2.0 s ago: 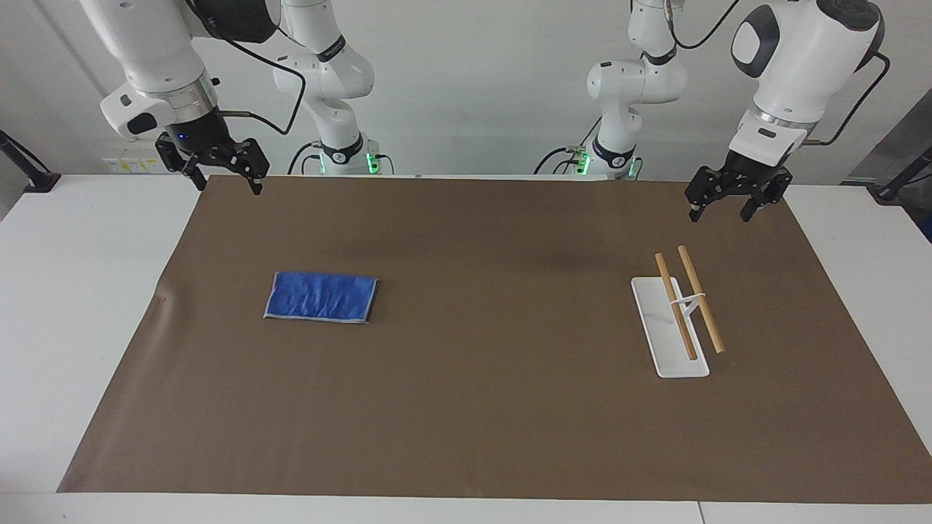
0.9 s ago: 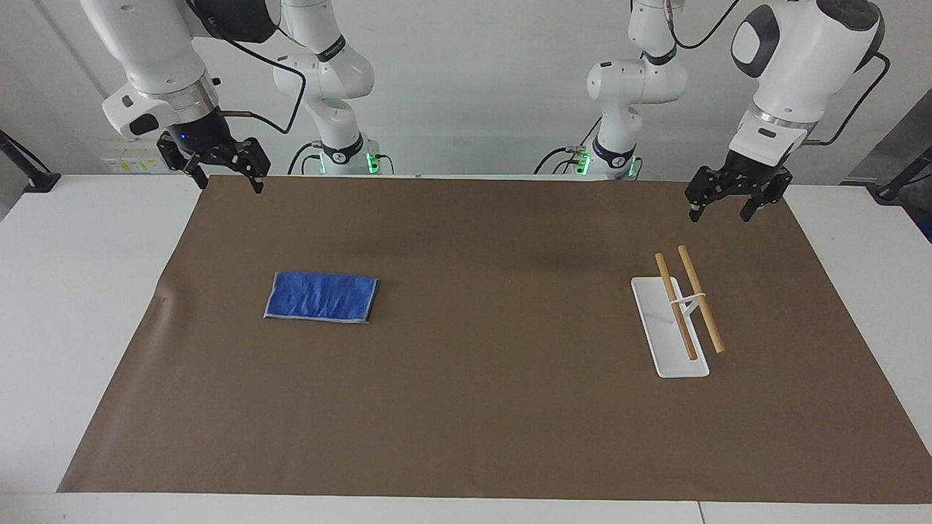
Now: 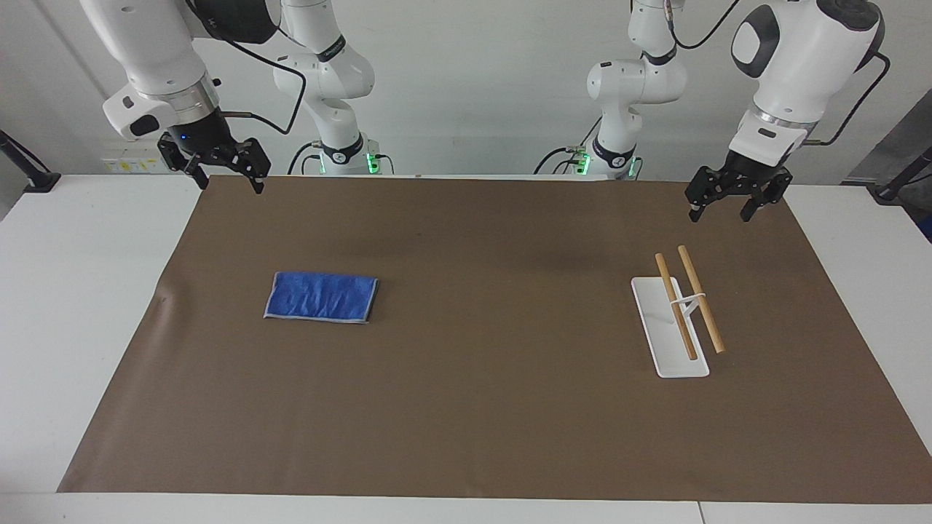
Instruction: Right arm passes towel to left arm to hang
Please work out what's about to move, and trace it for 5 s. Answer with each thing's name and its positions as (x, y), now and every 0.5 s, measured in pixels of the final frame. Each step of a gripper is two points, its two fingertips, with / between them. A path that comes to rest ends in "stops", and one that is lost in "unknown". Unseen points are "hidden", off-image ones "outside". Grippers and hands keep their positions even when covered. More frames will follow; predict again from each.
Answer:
blue towel: (322, 297) (322, 297) (322, 297) (322, 297) (322, 297) (322, 297) (322, 298) (327, 299) (334, 299) (351, 290) (402, 283)
robot's left gripper: (696, 219)/(743, 218) (696, 219)/(743, 218) (696, 219)/(743, 218) (696, 219)/(743, 218) (696, 219)/(743, 218) (696, 219)/(743, 218) (696, 219)/(743, 218) (696, 219)/(743, 218) (692, 222)/(734, 218) (695, 245)/(708, 233) (652, 246)/(652, 231)
robot's right gripper: (206, 185)/(258, 189) (207, 186)/(258, 190) (211, 192)/(261, 196) (232, 230)/(279, 233) (266, 267)/(309, 268) (282, 288)/(322, 288) (289, 299)/(327, 300) (303, 302)/(317, 302) (315, 299)/(317, 299) (332, 282)/(334, 282) (384, 274)/(385, 274)

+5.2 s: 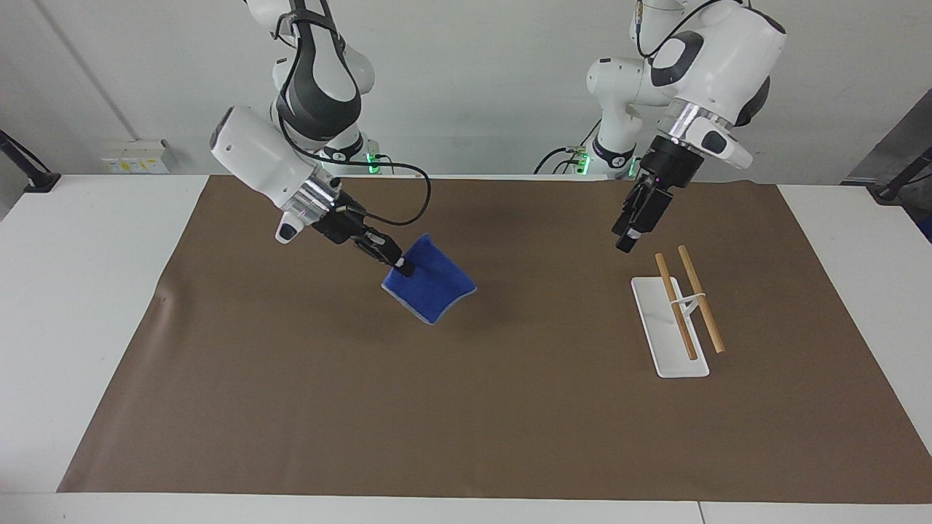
blue towel: (430, 281) (481, 266) (503, 260) (501, 256) (501, 259) (502, 257) (501, 256) (501, 256) (521, 272) (581, 300) (651, 309)
robot's left gripper: (626, 249)/(620, 234) (570, 304)/(560, 285) (551, 307)/(541, 289) (539, 303)/(531, 284) (538, 301)/(534, 277) (531, 294)/(529, 271) (524, 291)/(524, 278) (523, 286)/(523, 285) (525, 287)/(526, 286) (593, 311)/(593, 310) (688, 327)/(688, 327)
robot's right gripper: (409, 272)/(410, 272) (462, 258)/(463, 258) (486, 252)/(487, 253) (487, 252)/(488, 252) (485, 253)/(485, 254) (488, 251)/(489, 252) (488, 251)/(489, 252) (488, 252)/(489, 252) (454, 261)/(470, 264) (349, 291)/(389, 290) (286, 269)/(330, 275)

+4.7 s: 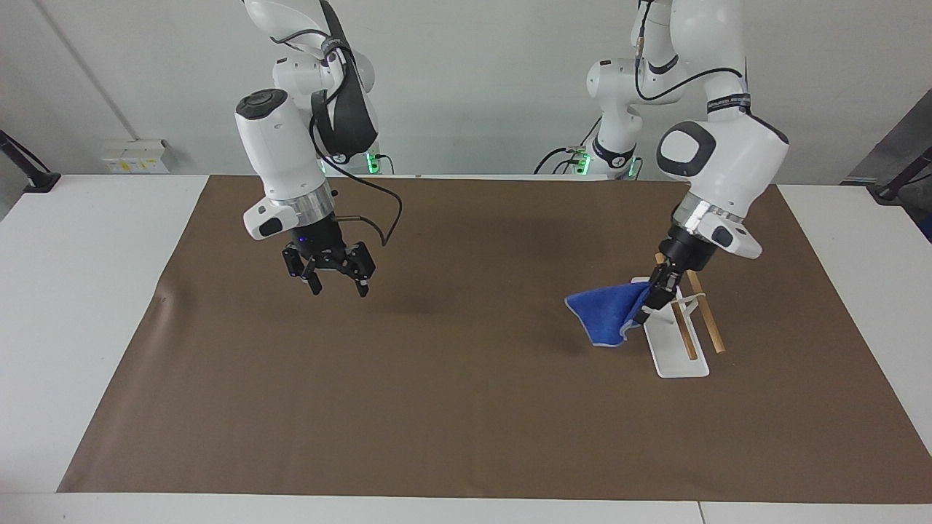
blue towel: (609, 311) (670, 309) (694, 308) (704, 307) (690, 304) stops
robot's left gripper: (639, 322)/(639, 321) (702, 327)/(702, 326) (737, 325)/(737, 324) (758, 320)/(758, 320) (737, 309)/(737, 309) (729, 301)/(730, 301) (728, 302)/(729, 302) (746, 308)/(751, 297) (784, 295)/(791, 285) (792, 261)/(813, 250) (745, 239)/(782, 228)
robot's right gripper: (318, 291)/(361, 294) (269, 247)/(313, 253) (230, 198)/(277, 205) (223, 192)/(271, 200) (203, 192)/(251, 199) stops

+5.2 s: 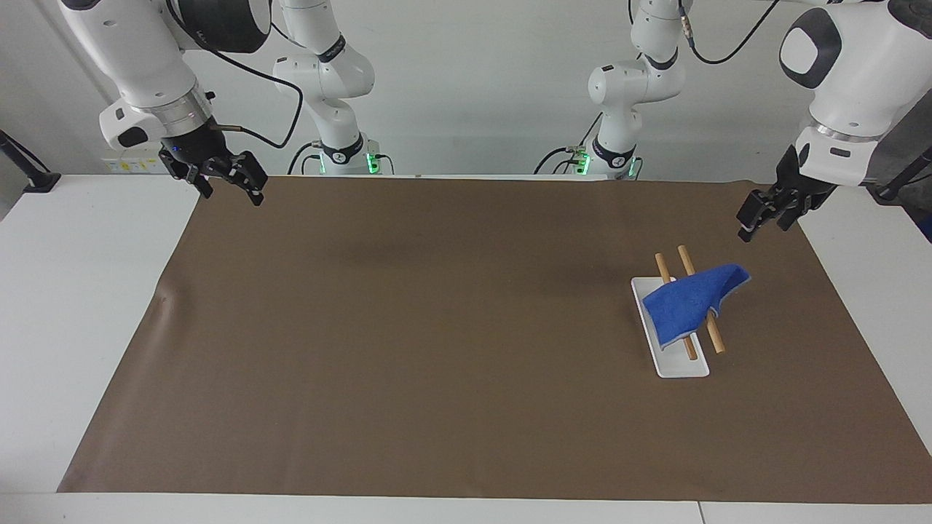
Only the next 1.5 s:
robot's left gripper: (746, 238)/(783, 227) (744, 236)/(787, 224) (732, 235)/(776, 224) (692, 219)/(739, 211)

